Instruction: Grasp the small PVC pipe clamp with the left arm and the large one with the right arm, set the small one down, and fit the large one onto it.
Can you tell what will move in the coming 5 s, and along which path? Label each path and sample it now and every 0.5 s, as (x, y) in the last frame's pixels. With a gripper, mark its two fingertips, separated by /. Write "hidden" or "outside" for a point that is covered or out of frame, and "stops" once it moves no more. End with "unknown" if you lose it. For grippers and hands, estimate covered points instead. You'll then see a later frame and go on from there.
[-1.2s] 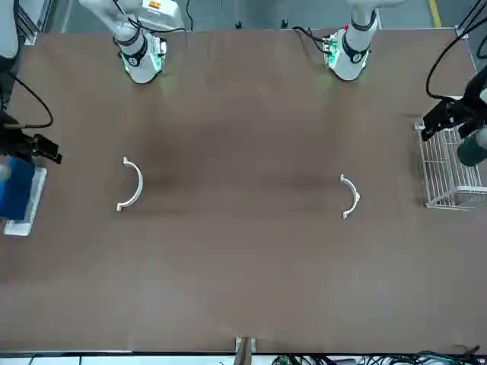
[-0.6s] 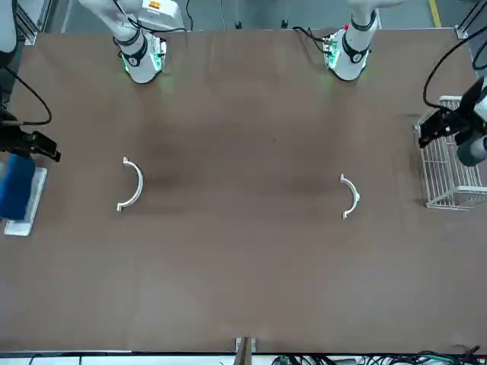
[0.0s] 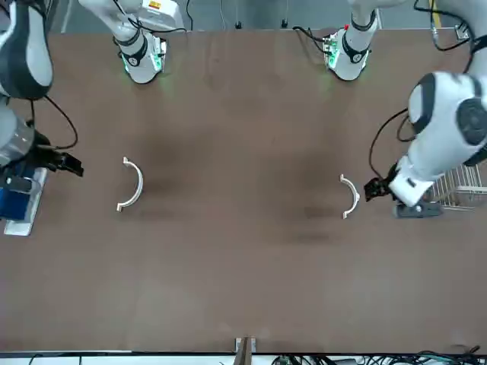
small white pipe clamp: (350, 196) (350, 196) (350, 196) (349, 199) (346, 205) (342, 211) (303, 207) (263, 202) (235, 193) (228, 190) (227, 190)
large white pipe clamp: (130, 184) (130, 184) (130, 184) (130, 184) (130, 184) (129, 183) (130, 179) (123, 179) (112, 182) (117, 185) (141, 186)
left gripper: (27, 179)/(45, 180) (67, 181)/(83, 183) (107, 183)/(121, 186) (132, 185)/(144, 187) (134, 184)/(143, 186) (135, 183)/(142, 186) (136, 180)/(143, 182) (130, 181)/(137, 183) (120, 183)/(128, 185) (126, 186)/(133, 187) (150, 187)/(157, 189)
right gripper: (396, 198)/(411, 197) (379, 198)/(392, 197) (362, 197)/(374, 197) (351, 199)/(361, 199) (349, 204)/(358, 204) (347, 209)/(354, 209) (308, 206)/(315, 206) (267, 201)/(274, 201) (240, 192)/(246, 192) (231, 191)/(238, 190) (241, 195)/(249, 193)

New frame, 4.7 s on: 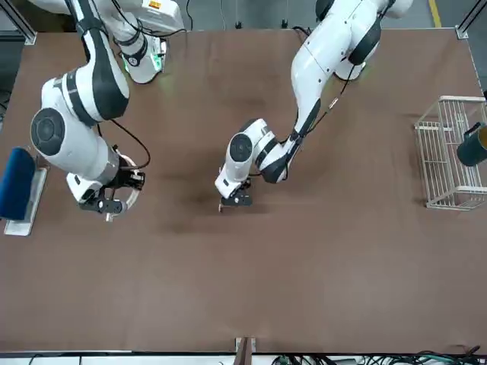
large white pipe clamp: (123, 186) (153, 186) (187, 185) (223, 182) (230, 185) (230, 187) (230, 189) stops
left gripper: (132, 187)/(139, 189) (162, 187)/(169, 189) (195, 186)/(202, 188) (230, 183)/(237, 185) (236, 186)/(243, 188) (236, 188)/(242, 190) (236, 190)/(242, 192) (236, 190)/(242, 192) (236, 191)/(242, 192) (235, 191)/(243, 194) (223, 195)/(234, 198)
right gripper: (231, 191)/(237, 190) (247, 197)/(257, 195) (288, 204)/(301, 201) (361, 199)/(377, 195) (398, 174)/(416, 171) (415, 152)/(433, 150) (428, 136)/(446, 134) (430, 140)/(448, 138) (434, 141)/(452, 139) (436, 142)/(455, 140) (436, 145)/(454, 143)

